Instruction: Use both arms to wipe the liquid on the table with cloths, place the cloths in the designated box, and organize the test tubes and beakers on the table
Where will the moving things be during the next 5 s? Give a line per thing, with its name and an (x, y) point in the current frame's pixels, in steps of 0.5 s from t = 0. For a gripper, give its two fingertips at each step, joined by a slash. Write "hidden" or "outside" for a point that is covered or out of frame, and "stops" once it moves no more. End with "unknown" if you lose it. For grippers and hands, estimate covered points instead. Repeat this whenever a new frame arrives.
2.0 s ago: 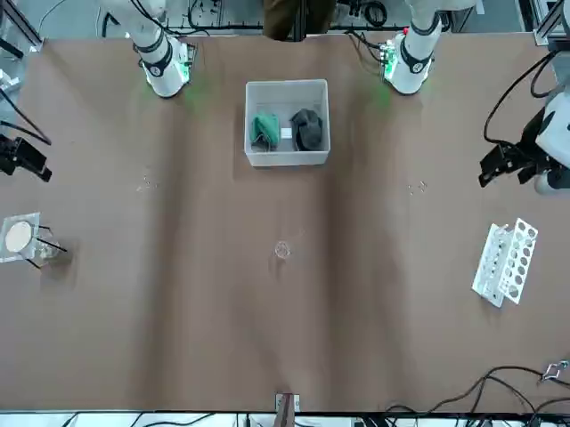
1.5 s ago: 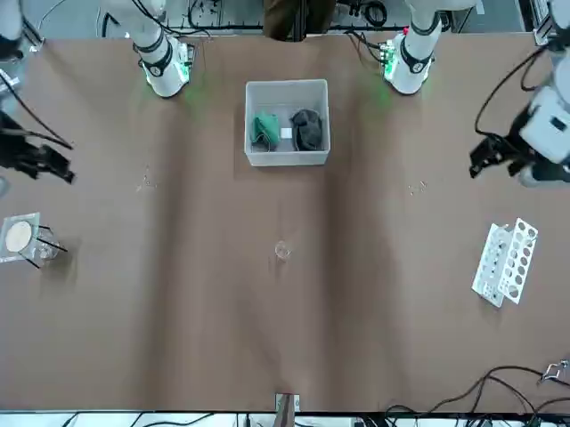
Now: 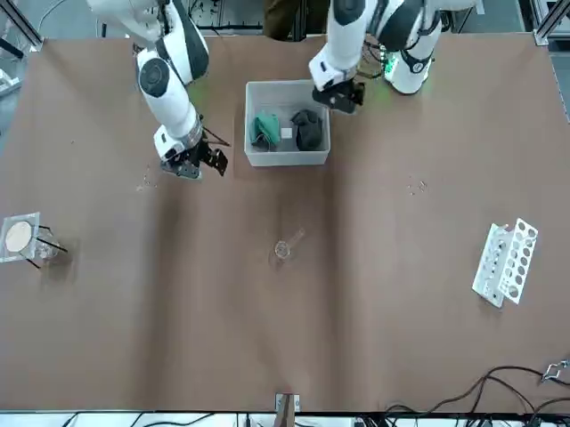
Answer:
dark gray cloth: (307, 130) (307, 130) (307, 130) (307, 130) (307, 133) (302, 134) (301, 144) (330, 185) (368, 198) (391, 205) (396, 197)
left gripper: (225, 164)/(222, 175) (230, 160)/(226, 171) (234, 158)/(230, 169) (236, 159)/(232, 170) (239, 160)/(234, 170) (243, 158)/(239, 169) (264, 136)/(250, 145) (276, 118)/(256, 122) (278, 131)/(255, 134) (274, 138)/(258, 140) (266, 135)/(259, 137)
right gripper: (334, 101)/(353, 107) (311, 114)/(330, 120) (297, 126)/(317, 132) (297, 138)/(317, 142) (303, 140)/(312, 142) (297, 135)/(304, 138) (297, 140)/(304, 143) (325, 165)/(333, 166) (363, 186)/(370, 189) (387, 198)/(393, 202) (392, 192)/(398, 197)

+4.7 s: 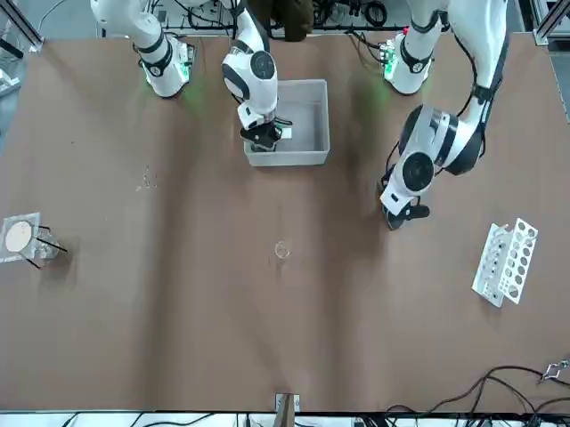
green cloth: (265, 134) (259, 133) (222, 150) (189, 171) (195, 187) (179, 189) (146, 168) (135, 181) (167, 183) (154, 181) (131, 181)
dark gray cloth: (391, 204) (400, 193) (424, 186) (447, 182) (438, 186) (399, 197) (378, 212) (349, 170) (322, 141) (306, 133) (307, 133)
left gripper: (270, 138)/(262, 140) (264, 133)/(257, 136) (226, 147)/(220, 152) (191, 167)/(186, 174) (196, 188)/(191, 195) (178, 192)/(174, 198) (141, 165)/(138, 173) (133, 179)/(130, 186) (165, 180)/(161, 187) (147, 178)/(144, 185) (124, 177)/(122, 184)
right gripper: (387, 197)/(393, 202) (396, 188)/(401, 194) (421, 181)/(425, 188) (444, 177)/(447, 184) (435, 181)/(439, 188) (395, 193)/(401, 197) (373, 204)/(380, 207) (345, 158)/(352, 161) (316, 126)/(323, 128) (301, 120)/(308, 123) (295, 123)/(317, 128)

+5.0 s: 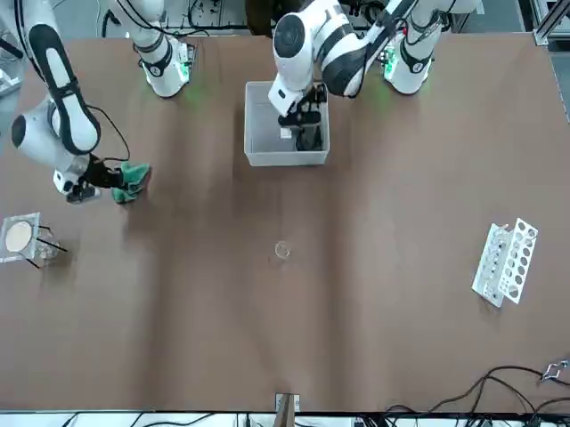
green cloth: (131, 181) (174, 168) (235, 117) (265, 109) (268, 135) stops
left gripper: (124, 177)/(122, 184) (167, 165)/(165, 173) (232, 109)/(228, 117) (262, 91)/(256, 104) (244, 117)/(239, 140) (212, 163)/(204, 188) (180, 210)/(169, 237) (199, 220)/(193, 256) (224, 228)/(221, 264) (250, 232)/(247, 267) (258, 235)/(255, 270)
right gripper: (295, 123)/(317, 128) (297, 167)/(315, 176) (290, 214)/(303, 222) (286, 238)/(296, 243) (284, 241)/(293, 246) (286, 242)/(294, 246) (288, 242)/(295, 246) (288, 243)/(295, 246) (287, 241)/(293, 245) stops

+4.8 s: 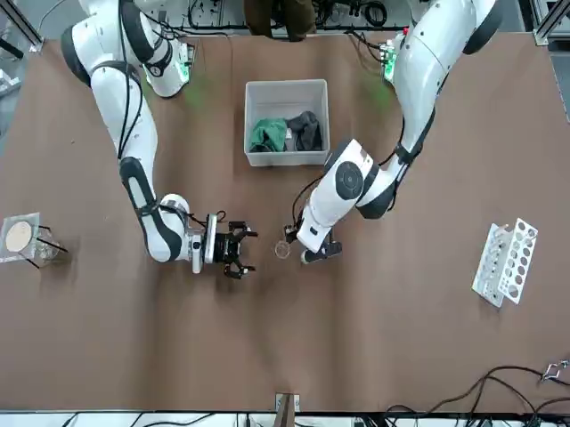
clear glass test tube: (289, 244) (289, 244) (289, 244) (288, 245) (287, 246) (311, 250) (380, 255) (487, 258) (541, 245) (537, 249) (532, 250)
left gripper: (258, 234)/(256, 269) (258, 238)/(255, 271) (258, 239)/(255, 274) (258, 240)/(255, 275) (259, 240)/(256, 275) (268, 237)/(265, 271) (278, 235)/(274, 268) (282, 235)/(278, 269) (284, 238)/(280, 270) (287, 238)/(282, 271) (290, 243)/(286, 269)
right gripper: (287, 239)/(291, 242) (286, 239)/(290, 242) (286, 242)/(290, 245) (286, 243)/(290, 245) (288, 242)/(292, 245) (312, 244)/(317, 247) (380, 249)/(384, 253) (489, 253)/(493, 257) (548, 236)/(551, 241) (545, 244)/(549, 249) (539, 244)/(543, 250)

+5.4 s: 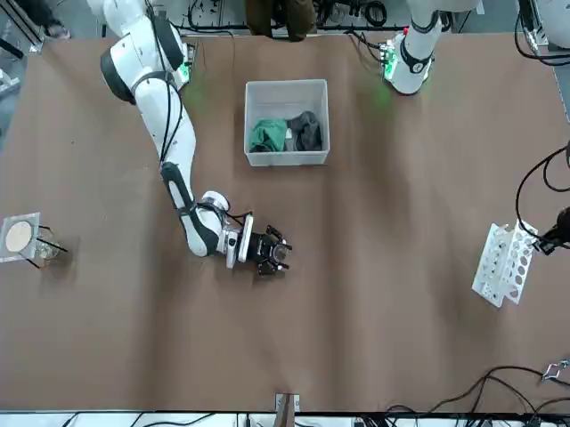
small clear glass beaker: (280, 255) (280, 255) (277, 258) (270, 268) (242, 281) (195, 286) (148, 292) (102, 271) (55, 243) (34, 235) (20, 233)
left gripper: (292, 247)/(289, 267) (291, 249)/(289, 266) (290, 254)/(287, 268) (282, 264)/(278, 279) (253, 278)/(248, 293) (207, 284)/(200, 300) (161, 291)/(152, 307) (116, 270)/(107, 286) (71, 242)/(62, 257) (49, 233)/(39, 249) (32, 229)/(22, 244)
right gripper: (534, 245)/(538, 250) (530, 243)/(533, 248) (530, 247)/(534, 254) (525, 250)/(530, 258) (502, 240)/(507, 248) (482, 211)/(486, 220) (462, 182)/(465, 191) (458, 177)/(460, 186) stops

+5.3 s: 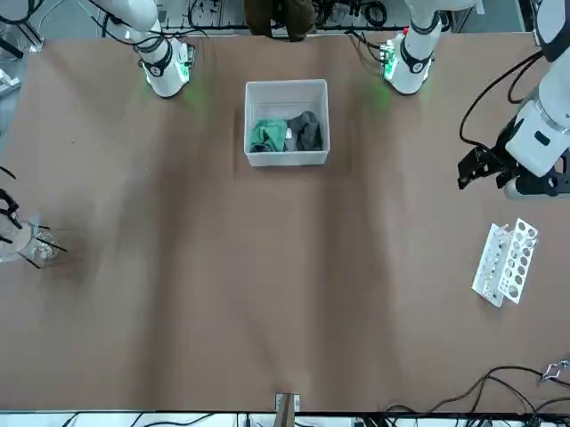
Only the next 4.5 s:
left gripper: (21, 227)/(12, 242) (22, 231)/(12, 246) (23, 231)/(10, 248) (24, 222)/(3, 250) outside outside outside outside (33, 211)/(10, 250) (47, 213)/(19, 246)

